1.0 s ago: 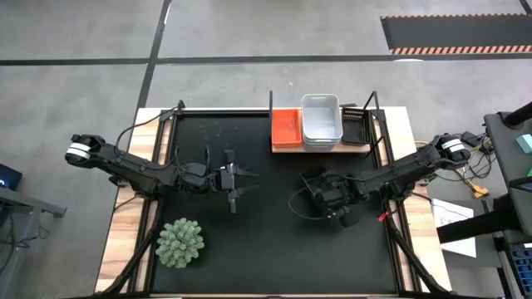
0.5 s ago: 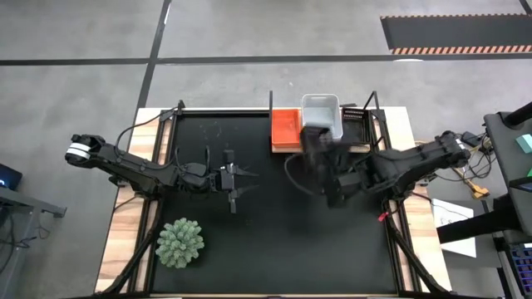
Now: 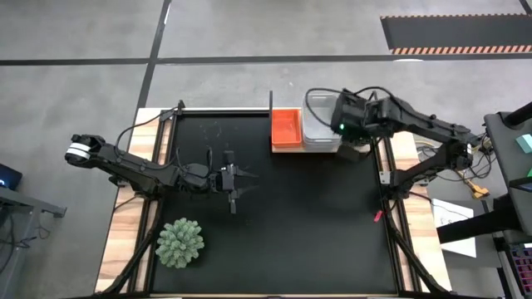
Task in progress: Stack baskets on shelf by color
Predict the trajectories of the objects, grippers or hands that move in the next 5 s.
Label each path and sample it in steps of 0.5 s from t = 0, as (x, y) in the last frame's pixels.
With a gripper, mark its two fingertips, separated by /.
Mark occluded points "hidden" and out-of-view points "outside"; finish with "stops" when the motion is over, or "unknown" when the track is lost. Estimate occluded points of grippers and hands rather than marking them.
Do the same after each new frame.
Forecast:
left gripper: (259, 176)/(259, 187) (259, 176)/(259, 187) (259, 176)/(259, 187) (259, 176)/(259, 187) (259, 176)/(259, 187) (259, 176)/(259, 187) (259, 176)/(259, 187) (259, 176)/(259, 187) (259, 176)/(259, 187) (253, 178)/(253, 188) (233, 177)/(233, 186)
right gripper: (348, 134)/(348, 136) (356, 134)/(356, 136) (356, 135)/(356, 138) (356, 137)/(356, 140) (356, 139)/(356, 141) (356, 137)/(356, 142) (356, 136)/(356, 144) (357, 135)/(357, 145) (357, 135)/(357, 144) (344, 141)/(344, 149) (331, 165)/(331, 168)

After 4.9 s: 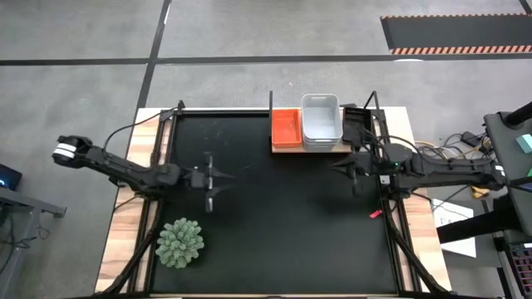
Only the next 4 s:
left gripper: (235, 177)/(235, 187) (222, 178)/(222, 180) (217, 174)/(217, 176) (221, 178)/(221, 180) (230, 185)/(230, 187) (233, 192)/(233, 194) (233, 196)/(233, 197) (234, 198)/(234, 199) (237, 197)/(237, 199)
right gripper: (329, 164)/(329, 168) (340, 169)/(340, 170) (352, 167)/(352, 168) (357, 165)/(357, 167) stops

